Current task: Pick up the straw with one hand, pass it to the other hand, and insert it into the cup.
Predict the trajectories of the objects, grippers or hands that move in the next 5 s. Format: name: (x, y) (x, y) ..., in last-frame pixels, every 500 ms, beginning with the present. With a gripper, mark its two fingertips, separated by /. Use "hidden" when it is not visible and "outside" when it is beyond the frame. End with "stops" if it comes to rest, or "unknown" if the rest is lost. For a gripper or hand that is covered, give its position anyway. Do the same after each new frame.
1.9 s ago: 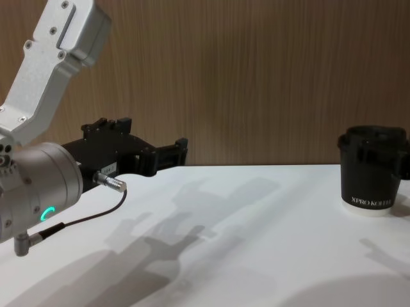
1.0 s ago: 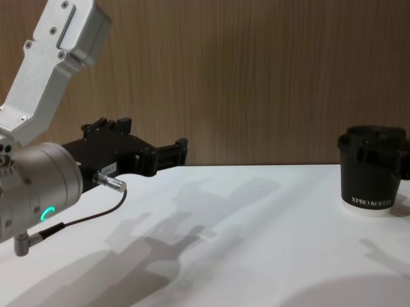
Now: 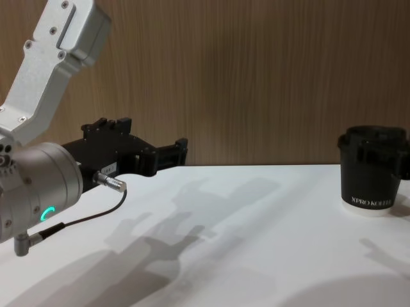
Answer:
right gripper: (363, 152)/(381, 136) (363, 152)/(381, 136) (363, 152)/(381, 136) (363, 152)/(381, 136) (363, 152)/(381, 136) (367, 150)/(386, 135) (378, 145)/(402, 131) outside outside outside outside

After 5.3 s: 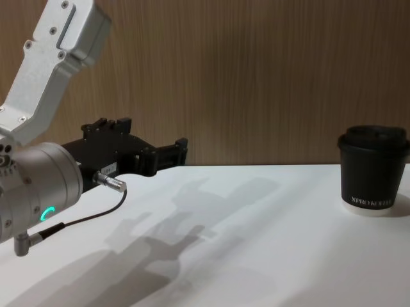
white straw: hidden hidden hidden hidden hidden hidden hidden hidden hidden (409, 80) (389, 64)

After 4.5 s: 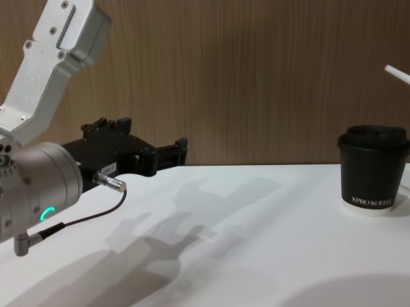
white straw: (409, 80) (389, 64) (369, 47) (354, 38) (347, 36) stops
left gripper: (183, 146)/(126, 125) (183, 146)/(126, 125) (183, 146)/(126, 125) (183, 146)/(126, 125) (185, 143)/(128, 122) (201, 117)/(145, 105) (229, 86)/(173, 85) (266, 51)/(213, 70) (295, 26)/(245, 64) (310, 16)/(264, 62) (318, 6)/(277, 56)
right gripper: outside outside (395, 60)/(398, 52) (386, 57)/(390, 50) (381, 55)/(384, 47) stops

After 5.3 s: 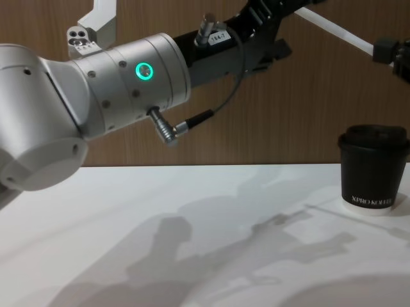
white straw: (345, 35) (345, 35) (345, 35) (346, 35) (351, 35) (357, 36) (357, 36) (364, 34) (368, 30) (367, 29) (356, 26)
left gripper: (320, 0)/(284, 49) (322, 0)/(299, 49) (324, 0)/(308, 41) (325, 0)/(315, 32) (324, 0)/(317, 20) (326, 1)/(322, 8) (327, 1)/(324, 7) (327, 1)/(323, 6) (330, 0)/(327, 2) (333, 0)/(329, 0) (334, 0)/(330, 0)
right gripper: (379, 54)/(382, 46) (379, 54)/(382, 46) (379, 54)/(382, 46) (379, 54)/(382, 46) (379, 54)/(382, 46) (379, 54)/(382, 46) (379, 54)/(382, 46) (366, 60)/(383, 39) (360, 68)/(390, 33) (357, 71)/(393, 31) (357, 71)/(393, 31)

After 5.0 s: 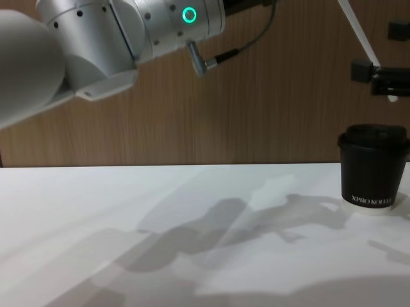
white straw: (356, 26) (343, 10) (346, 12) (353, 20) (359, 24) (363, 27) (368, 29) (370, 38) (372, 44) (372, 50) (374, 64)
left gripper: (334, 0)/(330, 0) (337, 0)/(333, 0) (349, 0)/(345, 0) (362, 0)/(358, 0) (369, 0)/(365, 0) (374, 0)/(370, 0) (379, 0)/(375, 0) (382, 0)/(378, 0) (385, 0)/(381, 0) (387, 2)/(382, 2) (390, 16)/(384, 15)

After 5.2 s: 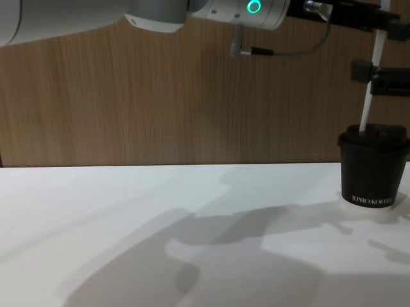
white straw: (374, 70) (370, 78) (367, 87) (361, 97) (361, 112) (361, 118) (362, 121) (362, 124) stops
left gripper: (391, 22)/(385, 21) (387, 31)/(381, 30) (383, 40)/(377, 38) (378, 48)/(369, 43) (382, 54)/(362, 43) (387, 56)/(358, 42) (392, 57)/(355, 42) (396, 58)/(352, 42) (397, 58)/(352, 42) (394, 60)/(351, 45) (391, 61)/(350, 47)
right gripper: (357, 71)/(393, 31) (357, 71)/(393, 31) (357, 71)/(393, 31) (357, 71)/(393, 31) (357, 71)/(393, 31) (357, 71)/(393, 31) (357, 71)/(393, 31) (357, 71)/(393, 31) (369, 56)/(406, 17) outside outside

